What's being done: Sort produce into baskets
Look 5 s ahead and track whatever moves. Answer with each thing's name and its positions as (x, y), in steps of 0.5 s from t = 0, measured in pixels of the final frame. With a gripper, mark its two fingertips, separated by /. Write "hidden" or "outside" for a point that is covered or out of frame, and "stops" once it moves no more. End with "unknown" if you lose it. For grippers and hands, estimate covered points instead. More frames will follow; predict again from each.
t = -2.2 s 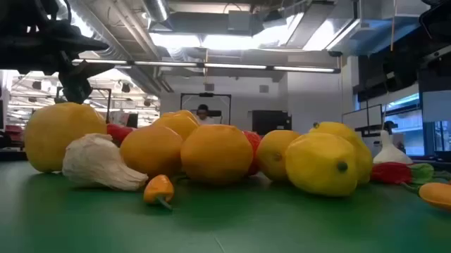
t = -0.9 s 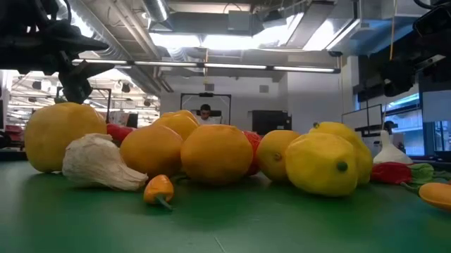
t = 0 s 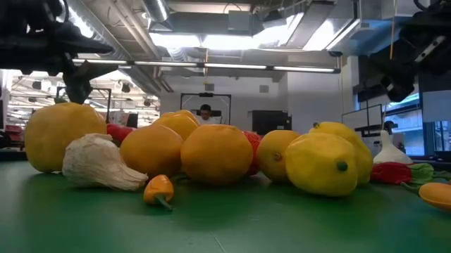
white garlic bulb: (391, 153) (391, 153) (391, 153) (391, 153) (391, 153) (391, 153) (389, 153) (381, 150) (373, 148) (363, 142) (354, 135)
robot's left gripper: (117, 68)/(113, 52) (120, 68)/(118, 52) (112, 5)/outside outside outside (140, 0)/outside (140, 0)/outside outside (139, 3)/outside stops
robot's right gripper: (389, 27)/(365, 63) (359, 24)/(350, 57) outside outside/(376, 19) (396, 63)/(394, 77) (388, 124)/(393, 125) (386, 156)/(393, 156) (390, 172)/(398, 170) (372, 157)/(379, 158) (325, 108)/(334, 111) (340, 128)/(353, 128)

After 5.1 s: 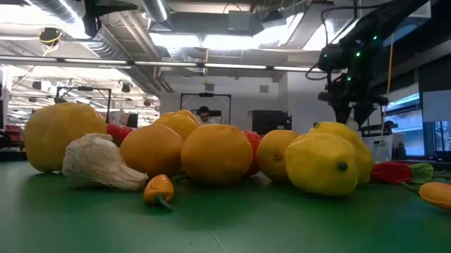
robot's left gripper: (139, 8)/outside (138, 13)/outside (137, 18)/(139, 4) (136, 21)/(138, 7) (136, 21)/(138, 7) (136, 21)/(138, 7) (135, 24)/(137, 10) (128, 41)/(132, 28) stops
robot's right gripper: (339, 133)/(352, 133) (329, 133)/(347, 133) (297, 78)/(308, 91) (315, 103)/(326, 109) (329, 148)/(346, 148) (338, 171)/(353, 171) (328, 163)/(336, 164) (265, 102)/(273, 106) (257, 122)/(267, 124) (255, 125)/(269, 128) (270, 65)/(272, 82)

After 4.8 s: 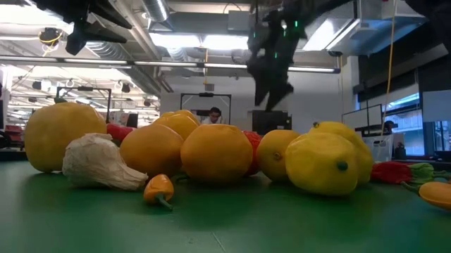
small yellow lemon: hidden hidden hidden hidden hidden hidden hidden hidden (290, 107) (264, 105) (267, 121)
large yellow lemon: (338, 155) (338, 155) (338, 155) (338, 155) (340, 155) (344, 155) (352, 157) stops
robot's right gripper: (256, 101)/(266, 108) (302, 14)/(289, 41) (340, 90)/(323, 104) (323, 109)/(307, 123) (339, 144)/(317, 156) (340, 157)/(320, 167) (334, 172)/(321, 175) (331, 155)/(324, 159) (271, 104)/(274, 110) (257, 112)/(263, 114) (259, 125)/(267, 127)

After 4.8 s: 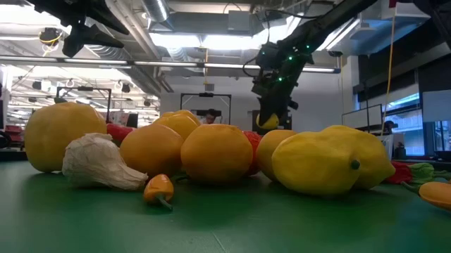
large yellow lemon: (352, 157) (352, 157) (352, 157) (352, 157) (352, 157) (362, 158) (395, 161) (390, 161) (375, 160) stops
large lemon with green stem: (316, 164) (316, 164) (316, 164) (316, 164) (316, 164) (316, 164) (307, 163) stops
robot's left gripper: (125, 47)/(129, 35) (124, 48)/(129, 37) (121, 52)/(127, 41) (120, 55)/(125, 44) (119, 55)/(125, 44) (115, 59)/(121, 48) stops
robot's right gripper: (260, 126)/(267, 127) (259, 124)/(269, 125) (261, 72)/(262, 85) (349, 80)/(335, 103) (343, 87)/(324, 114) (346, 114)/(325, 143) (345, 166)/(330, 175) (332, 177)/(328, 176) (360, 123)/(327, 131) (407, 151)/(349, 150) (403, 176)/(342, 170)

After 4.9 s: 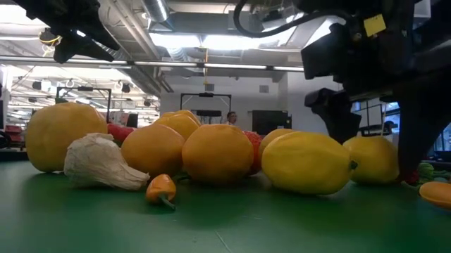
large yellow lemon: (371, 160) (376, 161) (335, 139) (303, 125) (283, 121) (267, 120) (269, 131) hidden hidden hidden hidden
robot's left gripper: (114, 61)/(119, 51) (114, 61)/(119, 51) (114, 61)/(119, 51) (112, 63)/(117, 53) (113, 63)/(117, 53) (112, 63)/(117, 54) (112, 63)/(117, 54) (112, 63)/(117, 54) (112, 63)/(117, 54) (110, 66)/(115, 57) (106, 70)/(111, 61)
robot's right gripper: (404, 174)/(343, 167) (391, 175)/(354, 172) (357, 158)/(334, 159) (280, 108)/(275, 110) (265, 106)/(269, 106) (263, 127)/(267, 127) (266, 132)/(271, 132) (263, 125)/(269, 126) (257, 54)/(247, 74) (295, 72)/(258, 89) (313, 163)/(273, 165)

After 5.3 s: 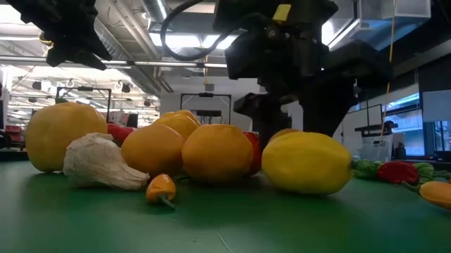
orange: (292, 155) (282, 125) (246, 93) (240, 105) (243, 124) (241, 126) hidden hidden hidden hidden hidden
robot's right gripper: (308, 167)/(276, 168) (290, 134)/(269, 139) (232, 92)/(234, 94) (222, 99)/(229, 102) (230, 126)/(237, 128) (228, 124)/(238, 126) (225, 99)/(232, 108) (214, 54)/(210, 74) (245, 44)/(215, 68) (221, 74)/(191, 96) (235, 138)/(203, 150)

